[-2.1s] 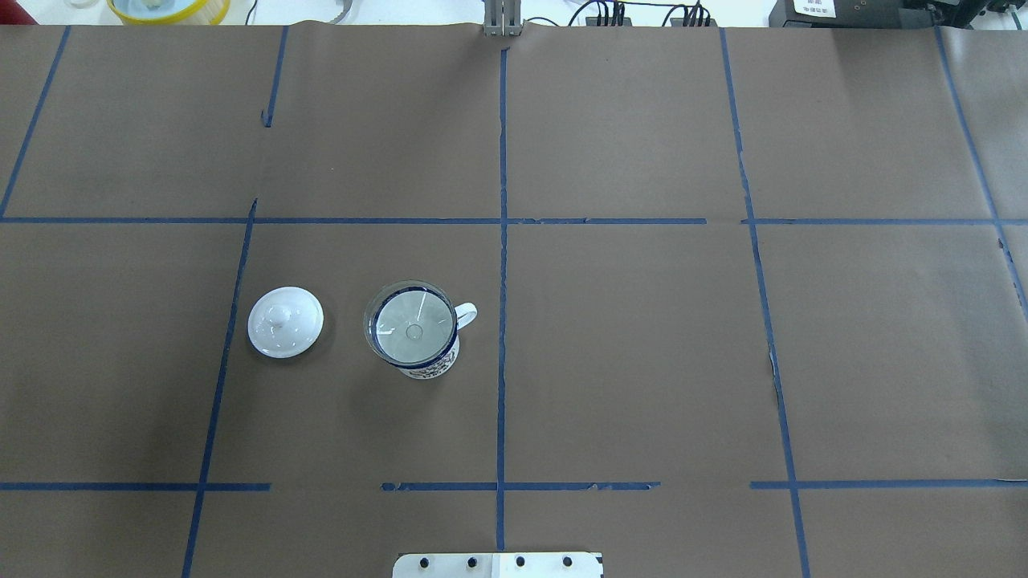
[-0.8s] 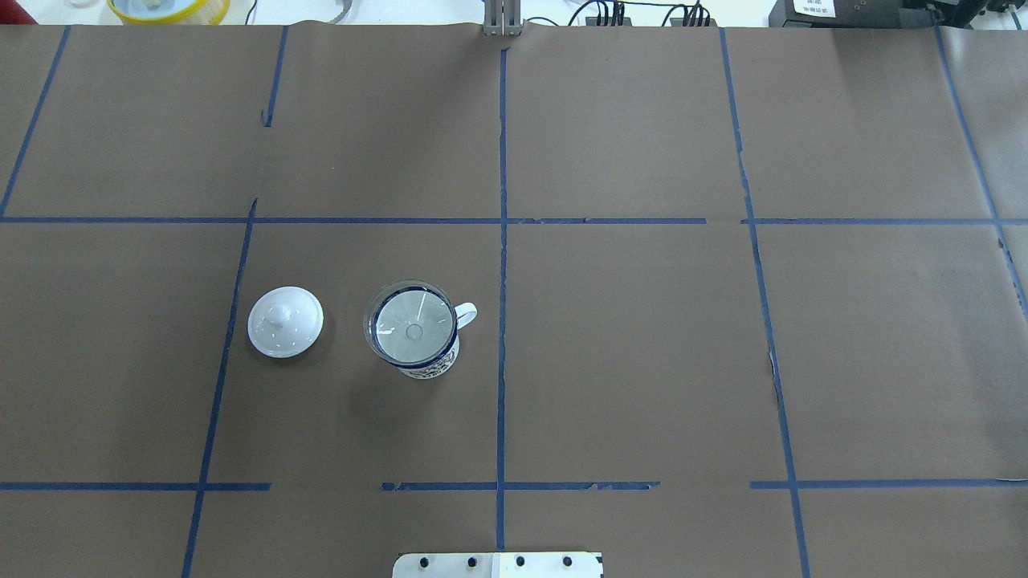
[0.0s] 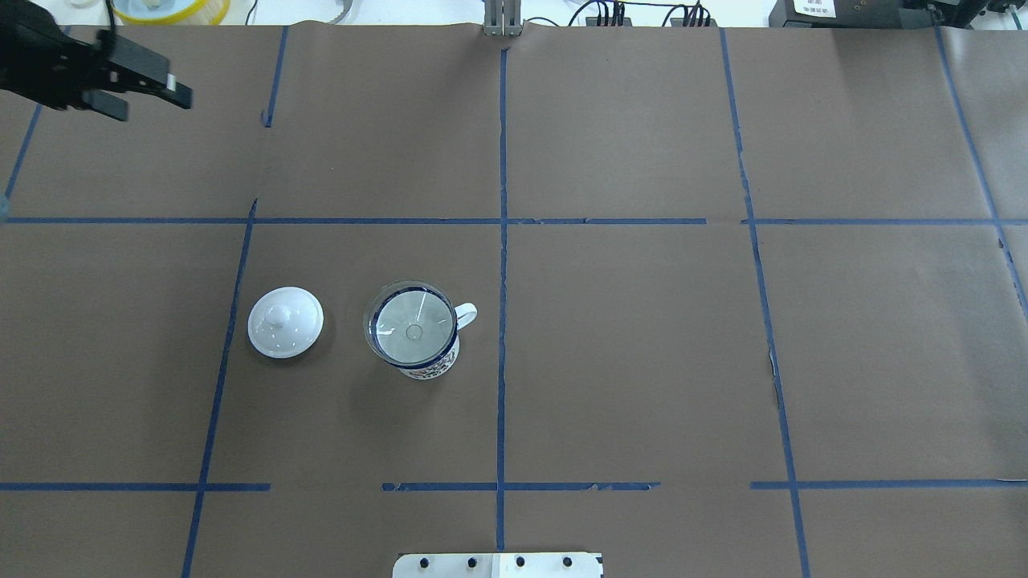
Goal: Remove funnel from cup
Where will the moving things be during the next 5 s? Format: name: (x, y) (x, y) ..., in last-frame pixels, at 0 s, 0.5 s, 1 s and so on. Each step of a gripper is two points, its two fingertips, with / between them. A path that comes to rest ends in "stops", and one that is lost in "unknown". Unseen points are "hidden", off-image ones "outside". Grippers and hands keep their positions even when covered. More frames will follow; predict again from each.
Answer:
clear funnel: (411, 328) (411, 328) (411, 328) (411, 328) (411, 328) (411, 328) (411, 327) (409, 322) (400, 287) (383, 211) (366, 136)
robot's left gripper: (143, 115)/(203, 104) (337, 204)/(407, 183) (418, 280)/(484, 259) (427, 313)/(490, 295) (431, 316)/(468, 306) (431, 317)/(467, 307) (434, 316)/(465, 307) (456, 309)/(458, 309) (447, 288)/(450, 287) (428, 164)/(430, 162) (375, 42)/(376, 40)

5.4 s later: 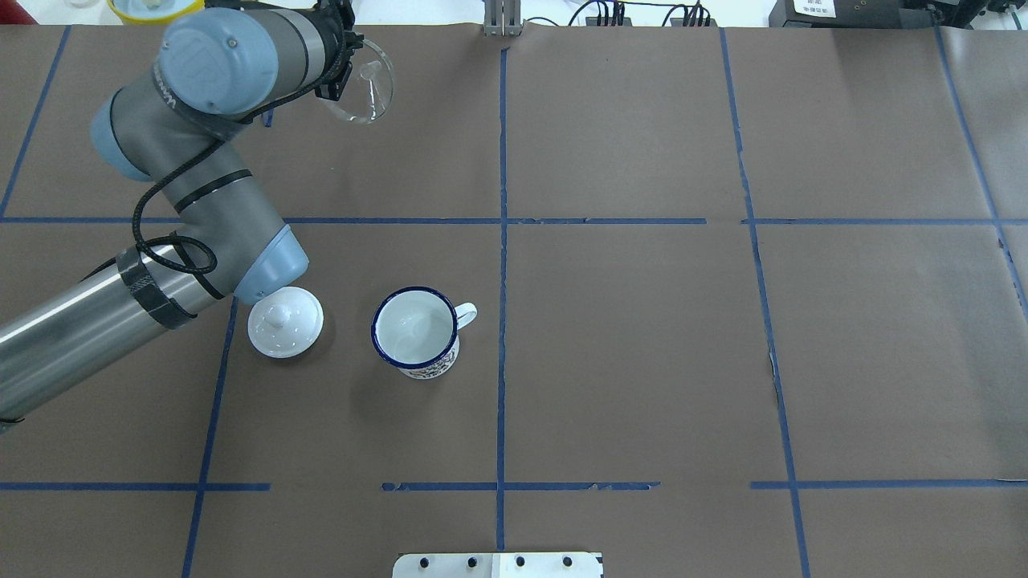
clear funnel: (353, 82) (347, 99) (341, 116) (336, 130) stops
robot's left gripper: (355, 41)/(356, 38) (337, 81)/(337, 79) (336, 97)/(336, 94) (340, 103)/(346, 69) (315, 146)/(353, 101) (244, 199)/(309, 188) (227, 247)/(295, 247) (233, 284)/(295, 284) (247, 304)/(307, 303) (257, 310)/(310, 308) (269, 311)/(302, 310)

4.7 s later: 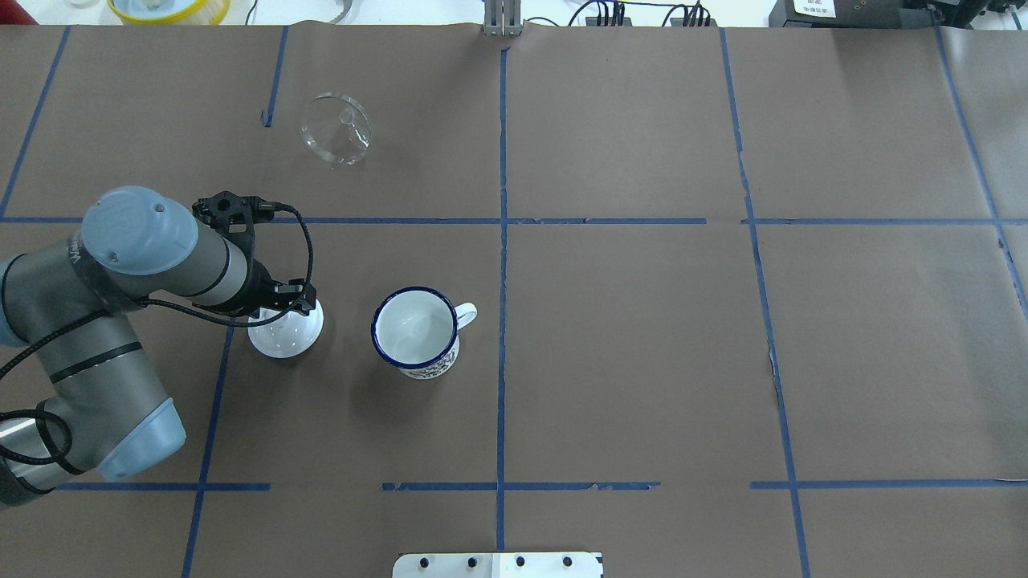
white round lid: (284, 321) (289, 321) (290, 315) (345, 306) (402, 307) (422, 328) (419, 336) (416, 335) (416, 332) (415, 327) (410, 319)
robot's left gripper: (263, 311)/(307, 309) (269, 311)/(301, 310) (271, 306)/(295, 305) (323, 295)/(350, 289) (402, 298)/(428, 289) (407, 319)/(433, 310) (401, 325)/(426, 315) (401, 324)/(426, 315) (400, 322)/(424, 313) (398, 313)/(423, 303) (393, 306)/(418, 296)

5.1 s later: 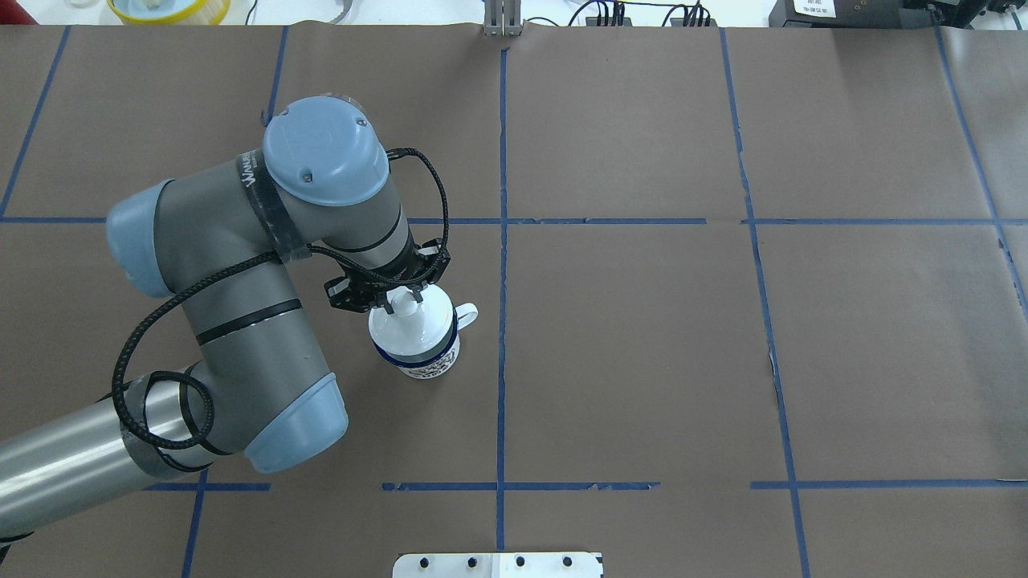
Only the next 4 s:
robot's left gripper: (393, 306)/(417, 296) (392, 305)/(416, 296) (387, 309)/(422, 293) (349, 299)/(418, 274) (155, 172)/(233, 173) outside outside outside outside

